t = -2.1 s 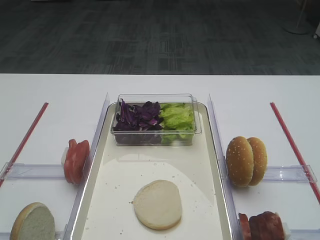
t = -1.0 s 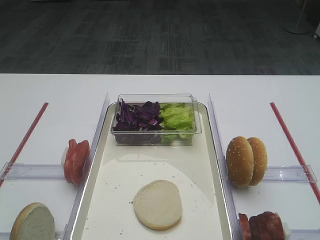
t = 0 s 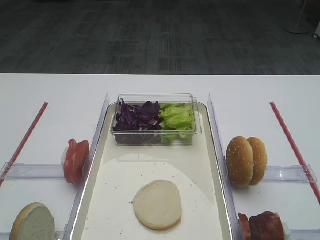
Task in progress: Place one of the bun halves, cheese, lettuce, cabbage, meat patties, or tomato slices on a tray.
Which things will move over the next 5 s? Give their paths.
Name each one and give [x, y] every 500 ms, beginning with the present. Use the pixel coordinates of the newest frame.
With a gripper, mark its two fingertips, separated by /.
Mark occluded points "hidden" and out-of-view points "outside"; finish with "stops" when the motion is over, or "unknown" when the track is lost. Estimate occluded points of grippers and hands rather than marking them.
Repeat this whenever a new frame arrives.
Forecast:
robot's right gripper: outside outside outside [305, 84]/outside [278, 75]/[307, 74] [257, 67]/[282, 67] [274, 69]/[299, 71] [245, 73]/[269, 73] [197, 87]/[219, 85] [168, 104]/[186, 99] [169, 116]/[184, 108]

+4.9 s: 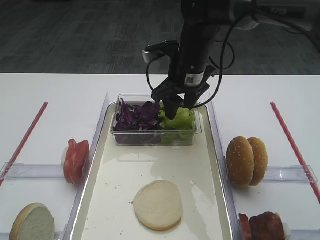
green lettuce leaf: [177, 117] [177, 117] [177, 118] [177, 120] [177, 121] [177, 119] [175, 112] [173, 101] [176, 95] [190, 105] [206, 119]
robot's right gripper: [169, 116]/[184, 108] [166, 115]/[180, 108] [167, 120]/[181, 113] [169, 126]/[180, 120] [170, 126]/[180, 121] [174, 123]/[176, 121] [173, 112]/[175, 111] [171, 96]/[173, 95] [173, 88]/[175, 87] [184, 93]/[186, 93] [204, 117]/[207, 116]

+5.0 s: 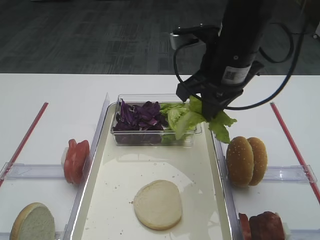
green lettuce leaf: [206, 119] [193, 149] [168, 176] [158, 194] [156, 202] [156, 205] [156, 205] [156, 204] stops
robot's right gripper: [204, 117]/[207, 116] [193, 145]/[195, 144] [167, 168]/[169, 166] [157, 186]/[159, 184] [155, 196]/[157, 194] [154, 202]/[156, 199] [147, 212]/[166, 193] [147, 216]/[167, 196] [141, 206]/[162, 187] [116, 166]/[141, 151] [114, 157]/[140, 142]

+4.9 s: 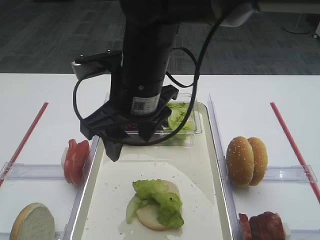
robot's right gripper: [111, 159]/[137, 144] [137, 137]/[161, 127] [194, 104]/[215, 100] [246, 88]/[269, 88] [281, 84]/[305, 85] [285, 88]/[310, 89] [304, 101]/outside outside outside outside outside

